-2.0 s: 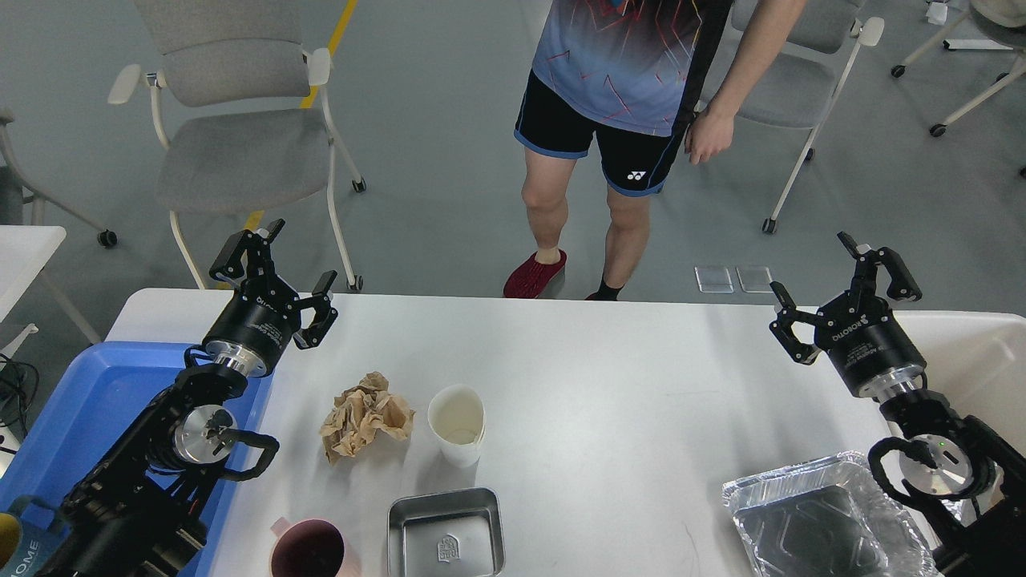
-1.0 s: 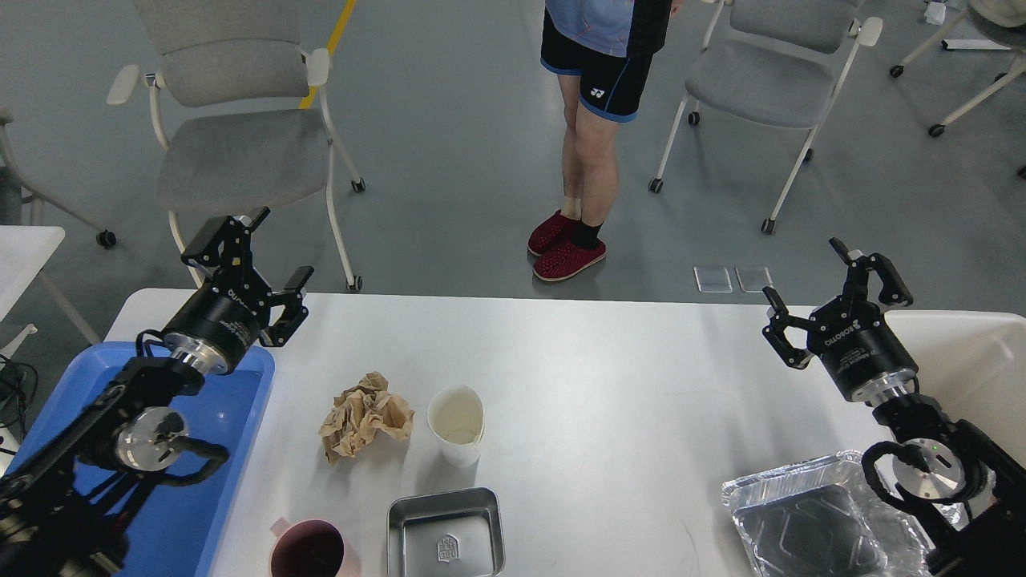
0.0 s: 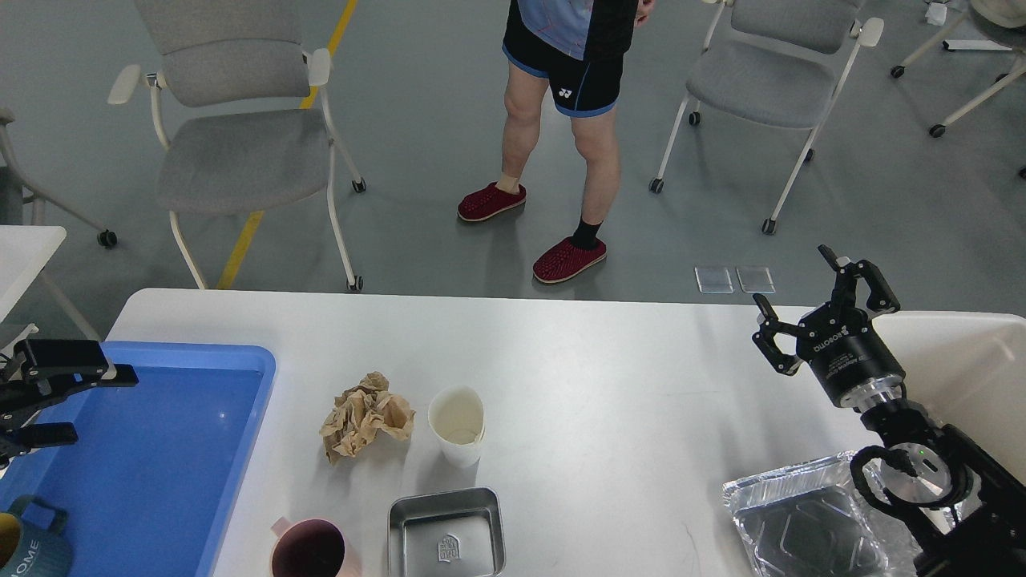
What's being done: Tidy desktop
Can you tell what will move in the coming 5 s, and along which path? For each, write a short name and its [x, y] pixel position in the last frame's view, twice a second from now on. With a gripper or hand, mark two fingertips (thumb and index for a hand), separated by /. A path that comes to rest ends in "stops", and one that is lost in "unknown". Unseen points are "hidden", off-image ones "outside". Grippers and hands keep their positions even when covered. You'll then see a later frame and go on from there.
pink mug: [313, 556] [313, 556] [313, 556] [319, 556] [339, 555] [278, 483] [201, 386] [160, 406] [106, 510] [120, 544] [120, 546]
robot's left gripper: [135, 372]/[77, 426] [252, 471]/[196, 516] [304, 531]/[246, 564] [323, 535]/[281, 559] [320, 554]/[303, 561] [296, 553]/[296, 553] [169, 385]/[169, 385] [143, 395]/[143, 395] [65, 520]/[64, 521] [101, 534]/[39, 573] [118, 451]/[46, 497]

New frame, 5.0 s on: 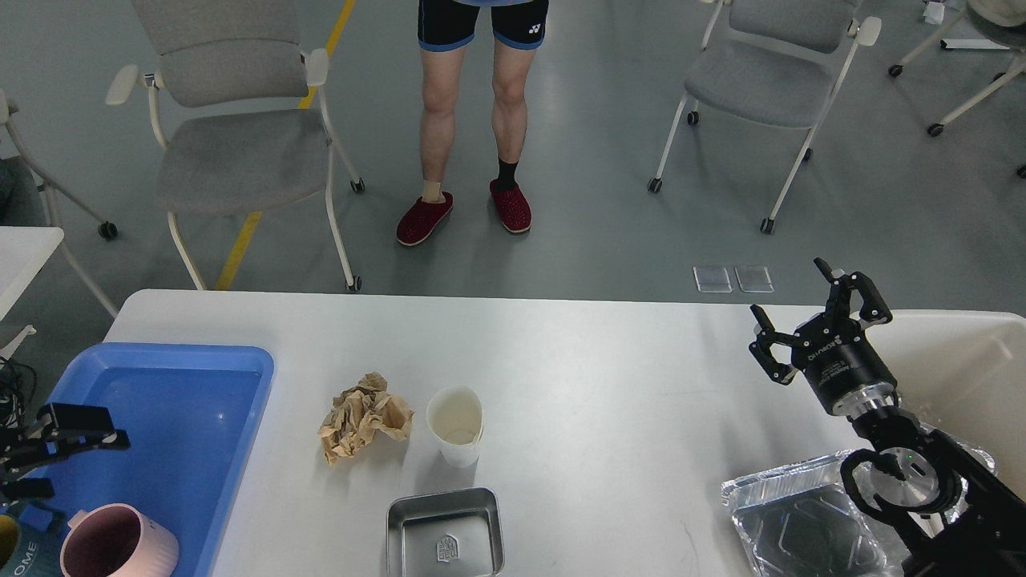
small steel container: [446, 537] [446, 537] [446, 537] [446, 537] [446, 537] [419, 538] [371, 459] [273, 333] [227, 347] [185, 369] [142, 390]
robot's left gripper: [119, 448]/[48, 493] [114, 273]/[50, 314] [310, 378]/[259, 409] [400, 508]/[347, 528] [396, 533]/[372, 540] [378, 542]/[378, 542] [341, 454]/[341, 454] [230, 320]/[230, 320] [155, 313]/[154, 313] [88, 427]/[86, 429] [105, 428]/[99, 439]

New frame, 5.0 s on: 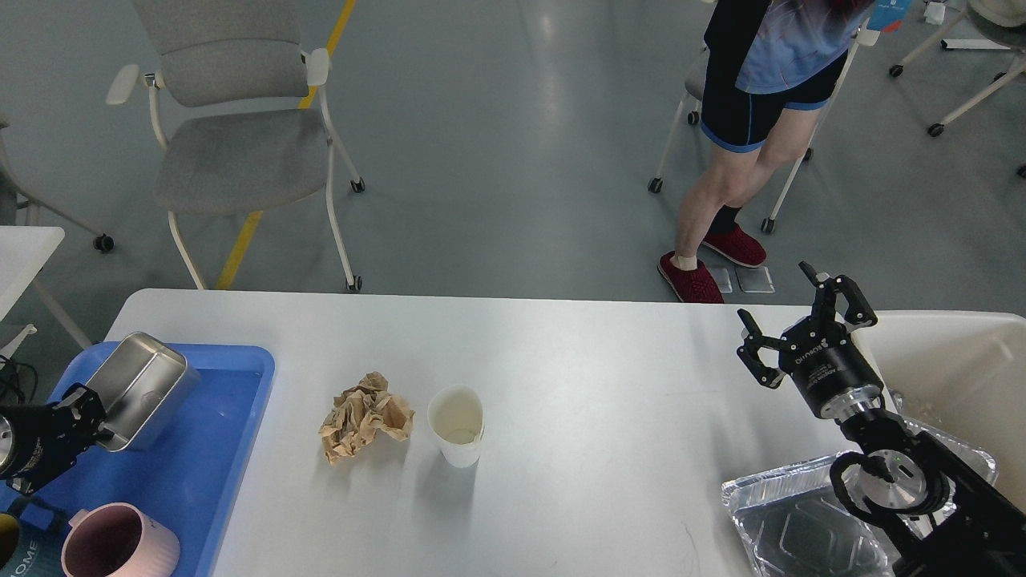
robot's left gripper: [104, 427]/[94, 442] [103, 408]/[65, 467] [105, 403]/[67, 465] [119, 324]/[99, 387] [266, 152]/[310, 208] [322, 224]/[369, 270] [323, 252]/[370, 298] [312, 291]/[359, 337] [299, 293]/[345, 339] [295, 294]/[341, 341] [287, 297]/[332, 344]
robot's right gripper: [797, 256]/[742, 300] [796, 256]/[741, 299] [796, 255]/[740, 299] [795, 253]/[739, 296] [798, 253]/[742, 297] [790, 274]/[770, 333] [830, 337]/[865, 390] [913, 393]/[973, 434] [892, 472]/[962, 485] [844, 501]/[910, 512] [856, 509]/[856, 509]

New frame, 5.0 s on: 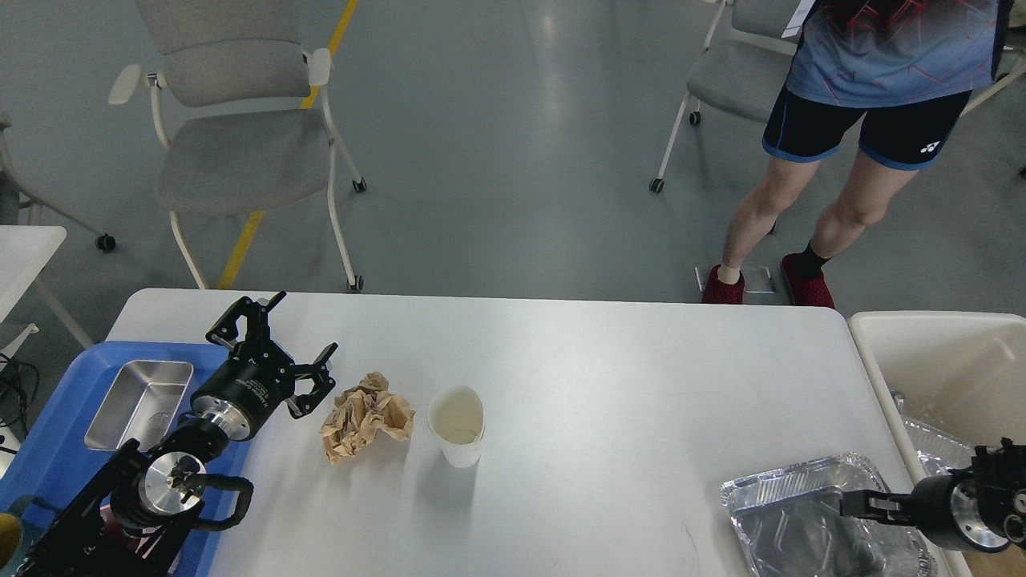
aluminium foil tray: [827, 527] [792, 495] [737, 404] [702, 300] [659, 281] [649, 293] [652, 293] [664, 293] stops
white paper cup: [457, 426] [457, 426] [457, 426] [457, 426] [457, 426] [457, 426] [457, 426] [457, 426] [455, 428] [433, 429] [367, 323]
robot's left gripper: [287, 297]/[332, 344] [284, 299]/[330, 346] [276, 298]/[321, 345] [272, 300]/[318, 347] [291, 306]/[329, 357] [261, 281]/[237, 343] [175, 302]/[121, 354] [377, 367]/[325, 396] [438, 408]/[399, 429] [418, 441]/[418, 441] [357, 328]/[357, 328]
robot's right gripper: [855, 508]/[855, 508] [844, 491]/[844, 491] [781, 398]/[781, 398] [752, 291]/[752, 291] [710, 275]/[710, 275] [701, 287]/[701, 287] [704, 288]/[704, 288] [713, 289]/[713, 289] stops

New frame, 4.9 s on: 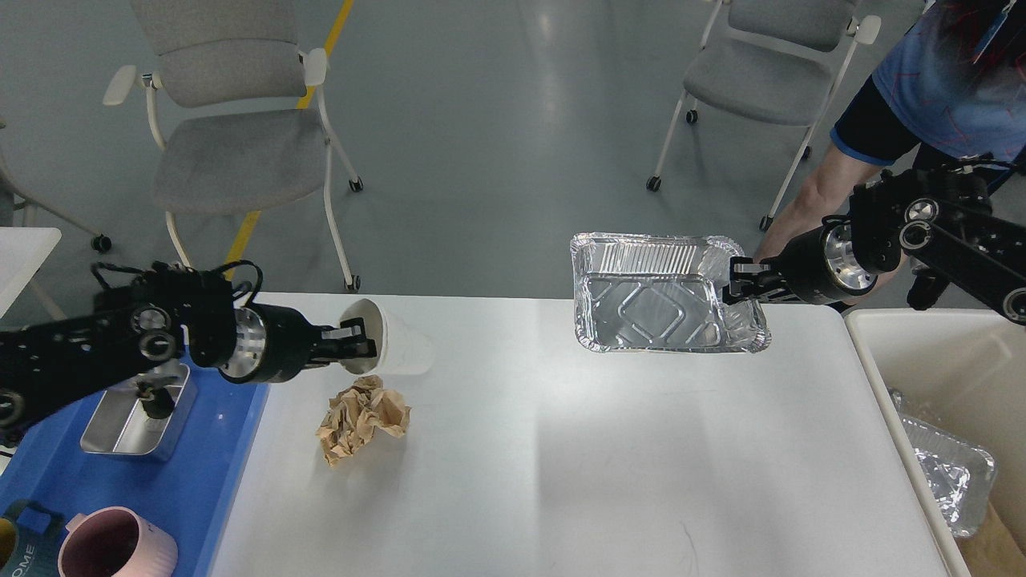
aluminium foil tray: [667, 293] [665, 296] [663, 297] [661, 295] [662, 299] [657, 301] [652, 308] [649, 319] stops
white paper cup: [385, 340] [216, 184] [460, 184] [650, 250] [662, 293] [659, 301] [656, 309] [656, 322] stops
crumpled brown paper: [362, 418] [373, 418] [374, 418] [374, 418] [374, 418] [374, 418] [374, 418] [374, 418] [375, 418] [390, 417] [336, 345]
human hand: outside outside outside outside outside [992, 61]/[1000, 71] [980, 59]/[986, 71] [967, 58]/[973, 69] [907, 94]/[915, 107] [875, 108]/[887, 124] [830, 89]/[837, 104]
robot's left gripper: [372, 345]/[372, 345] [208, 188]/[208, 188] [438, 168]/[438, 168] [637, 249]/[627, 254] [637, 231]/[585, 268] [521, 193]/[467, 217] [263, 221]/[204, 245] [260, 314]/[203, 342] [329, 372]/[280, 405] [390, 407]/[350, 432] [363, 437]/[363, 437]
robot's right gripper: [719, 291]/[719, 291] [716, 294]/[716, 294] [712, 294]/[712, 294] [710, 292]/[710, 292] [711, 296]/[711, 296] [709, 298]/[709, 298] [703, 304]/[703, 304] [700, 316]/[700, 316] stops

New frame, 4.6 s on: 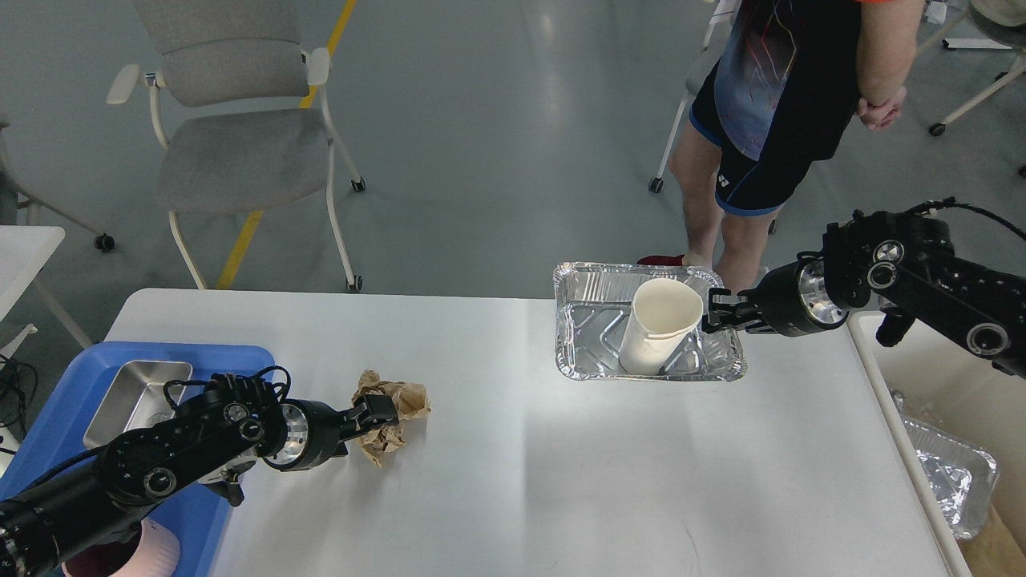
aluminium foil tray: [648, 322] [648, 323] [648, 323] [647, 324] [642, 324] [644, 322] [642, 321] [641, 322] [683, 323] [852, 322] [985, 364]
white paper cup: [661, 327] [661, 328] [662, 328] [663, 329] [659, 328] [661, 326] [661, 325] [661, 327] [705, 325] [877, 321] [1001, 368]
crumpled brown paper: [390, 414] [323, 328] [257, 243] [245, 167] [476, 180] [588, 240] [612, 284] [604, 313] [644, 312] [818, 295] [960, 336]
human hand: [861, 111]/[872, 127] [823, 83]/[829, 98] [785, 56]/[786, 70] [762, 44]/[760, 56] [766, 50]/[763, 62] outside outside outside outside outside outside
robot's left gripper: [385, 418]/[355, 437] [363, 432]/[363, 432] [294, 358]/[294, 358] [156, 183]/[156, 183] [448, 219]/[448, 219] [602, 296]/[580, 306] [594, 278]/[549, 311] [423, 197]/[449, 255] [282, 216]/[339, 254] [282, 236]/[339, 273] [282, 256]/[337, 292]
robot's right gripper: [698, 320]/[698, 320] [701, 322]/[701, 322] [701, 321]/[701, 321] [697, 320]/[697, 320] [692, 321]/[692, 321] [693, 319]/[693, 319] [693, 319]/[693, 319] [695, 319]/[695, 319] [704, 320]/[704, 320] [905, 333]/[905, 333] outside

